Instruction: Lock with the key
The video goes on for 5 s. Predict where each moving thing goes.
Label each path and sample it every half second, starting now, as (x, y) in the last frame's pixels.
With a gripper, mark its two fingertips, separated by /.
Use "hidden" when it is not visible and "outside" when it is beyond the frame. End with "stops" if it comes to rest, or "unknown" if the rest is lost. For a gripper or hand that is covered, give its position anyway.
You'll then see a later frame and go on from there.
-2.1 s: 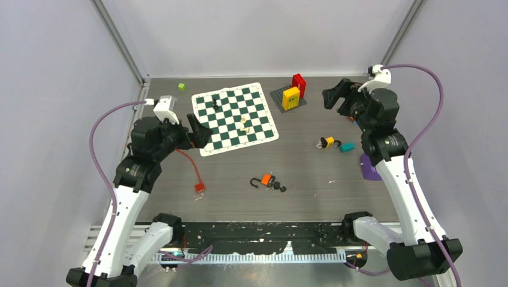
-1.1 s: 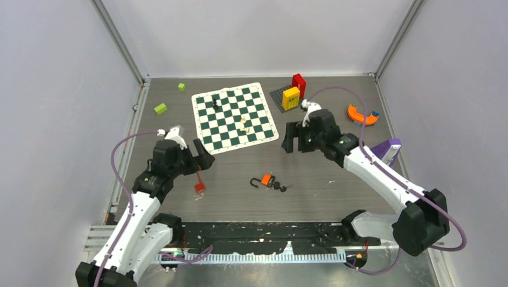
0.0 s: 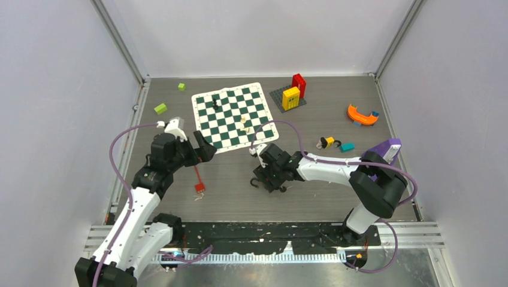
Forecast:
orange padlock: (264, 181) (264, 179) (258, 158) (239, 140) (227, 140) (225, 144) (225, 145) (225, 146) (224, 144) (222, 146) (221, 147)
black-headed keys: (279, 186) (280, 186) (271, 167) (249, 153) (238, 155) (239, 160) (237, 159) (238, 160) (238, 160) hidden hidden
robot's left gripper: (195, 153)/(216, 148) (192, 153)/(213, 148) (195, 151)/(216, 147) (212, 147)/(227, 147) (216, 139)/(226, 138) (214, 144)/(223, 139) (220, 149)/(227, 144) (224, 148)/(228, 145) (219, 151)/(229, 144) (210, 150)/(221, 141) (212, 147)/(219, 139)
robot's right gripper: (268, 187)/(278, 177) (268, 184)/(277, 176) (260, 165)/(270, 160) (240, 148)/(246, 145) (228, 151)/(231, 148) (225, 155)/(232, 151) (226, 156)/(233, 150) (226, 156)/(233, 151) (225, 152)/(233, 147) (225, 151)/(234, 145) (222, 157)/(231, 149)

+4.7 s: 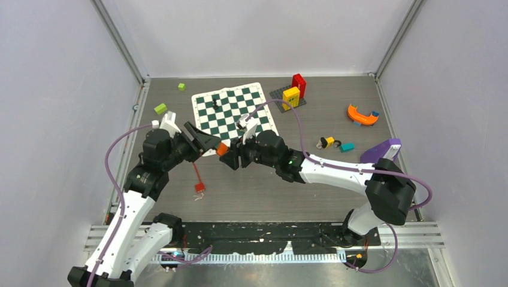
orange padlock: (221, 147) (221, 147) (222, 147) (216, 143) (218, 144) (217, 142) (216, 138) (222, 124) (228, 114) stops
black-headed keys: hidden hidden hidden (225, 153) (225, 157) (222, 158) (222, 157) (225, 147) (228, 141) (228, 136) (227, 136)
robot's left gripper: (211, 146)/(219, 138) (215, 145)/(218, 142) (219, 144)/(220, 143) (218, 136)/(219, 136) (222, 138)/(222, 139) (221, 135)/(221, 136) (214, 123)/(226, 140) (215, 124)/(228, 131) (220, 121)/(223, 122) (225, 119)/(227, 120) (226, 119)/(226, 119)
robot's right gripper: (222, 157)/(230, 150) (222, 158)/(230, 150) (223, 159)/(231, 151) (229, 149)/(234, 132) (227, 155)/(225, 135) (217, 150)/(219, 141) (218, 146)/(219, 142) (224, 132)/(226, 129) (228, 122)/(229, 120) (228, 119)/(229, 118) (229, 117)/(228, 116)

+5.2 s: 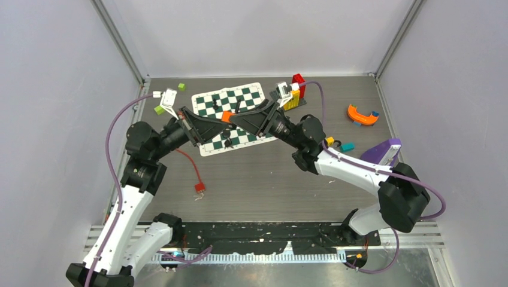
orange padlock: (230, 113) (234, 119) (236, 120) (236, 119) (234, 119) (233, 117) (235, 117) (234, 119) (234, 119) (234, 122) (235, 131)
black-headed keys: (227, 139) (230, 145) (233, 145) (233, 142) (229, 142) (226, 143) (227, 144) (224, 146) (225, 146) (226, 146) (223, 151)
robot's right gripper: (230, 117)/(230, 114) (233, 113)/(235, 112) (233, 115)/(234, 114) (230, 114)/(230, 113) (229, 111)/(229, 110) (230, 110)/(228, 109) (235, 110)/(233, 109) (232, 113)/(230, 111) (233, 113)/(232, 111) (234, 112)/(234, 112) (246, 115)/(243, 111)

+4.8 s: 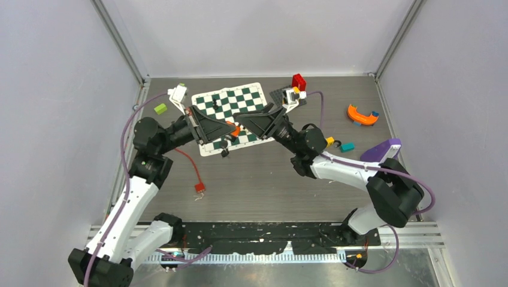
orange padlock: (235, 127) (235, 139) (233, 139) (233, 139) (233, 139) (234, 137) (245, 124) (249, 124) stops
black-headed keys: (225, 148) (219, 158) (218, 159) (217, 157) (215, 158) (216, 159) hidden (235, 146) hidden hidden hidden
robot's left gripper: (235, 126)/(235, 126) (232, 138)/(233, 140) (231, 139)/(234, 142) (233, 138)/(235, 141) (232, 140)/(235, 144) (232, 141)/(235, 144) (241, 136)/(247, 143) (239, 122)/(245, 133) (244, 122)/(250, 133) (249, 125)/(253, 132) (249, 124)/(253, 130)
robot's right gripper: (237, 116)/(234, 113) (245, 120)/(249, 116) (242, 136)/(251, 139) (238, 132)/(246, 139) (235, 137)/(238, 141) (236, 137)/(237, 138) (251, 119)/(252, 119) (254, 114)/(254, 114) stops

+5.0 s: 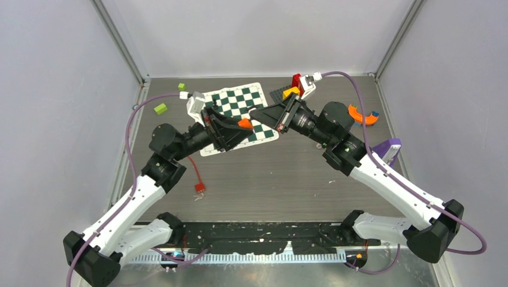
orange padlock: (248, 121) (246, 122) (239, 109) (244, 118) (246, 122) (243, 123) (241, 125) (241, 121) (247, 122) (249, 116) (248, 110)
black-headed keys: hidden (232, 147) hidden (222, 137) (224, 139) (223, 139) hidden hidden (227, 141) (230, 136) (231, 132)
robot's left gripper: (249, 124)/(253, 130) (248, 126)/(250, 129) (237, 113)/(240, 116) (243, 124)/(244, 127) (244, 125)/(245, 128) (244, 127)/(244, 130) (242, 128)/(242, 132) (245, 122)/(245, 127) (249, 126)/(251, 129) (250, 119)/(251, 122) (249, 109)/(249, 111)
robot's right gripper: (251, 113)/(252, 113) (250, 112)/(256, 116) (261, 120)/(269, 104) (258, 126)/(259, 108) (255, 134)/(255, 116) (254, 126)/(254, 125) (246, 129)/(246, 128) (243, 124)/(244, 122) (256, 125)/(259, 109) (260, 117)/(261, 106) (253, 104)/(254, 100)

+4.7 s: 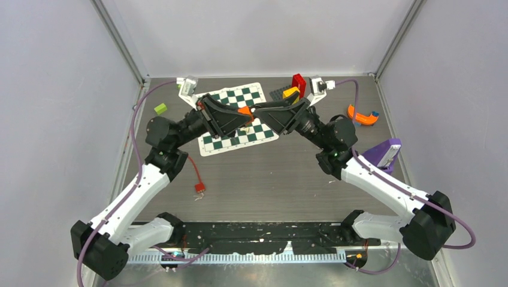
orange padlock: (248, 112) (247, 109) (247, 106) (248, 105) (254, 107) (255, 111) (255, 113) (254, 109) (253, 104) (255, 98) (271, 90)
black-headed keys: (232, 133) (231, 132) (230, 130) (233, 127) (241, 123) (243, 126) (244, 128) (242, 127) (241, 126) (240, 126) (240, 130)
robot's left gripper: (250, 113)/(251, 115) (249, 108)/(249, 110) (251, 106)/(252, 107) (252, 103)/(255, 110) (243, 115)/(246, 119) (243, 123)/(245, 124) (244, 126)/(244, 126) (242, 122)/(243, 122) (242, 116)/(242, 117) (242, 118)/(242, 118) (240, 125)/(241, 125)
robot's right gripper: (255, 111)/(255, 104) (252, 102)/(253, 99) (247, 97)/(247, 96) (249, 96)/(249, 96) (252, 101)/(252, 101) (254, 102)/(255, 102) (255, 105)/(255, 105) (249, 102)/(249, 103) (241, 110)/(242, 111) (243, 108)/(243, 108) (263, 93)/(264, 94)

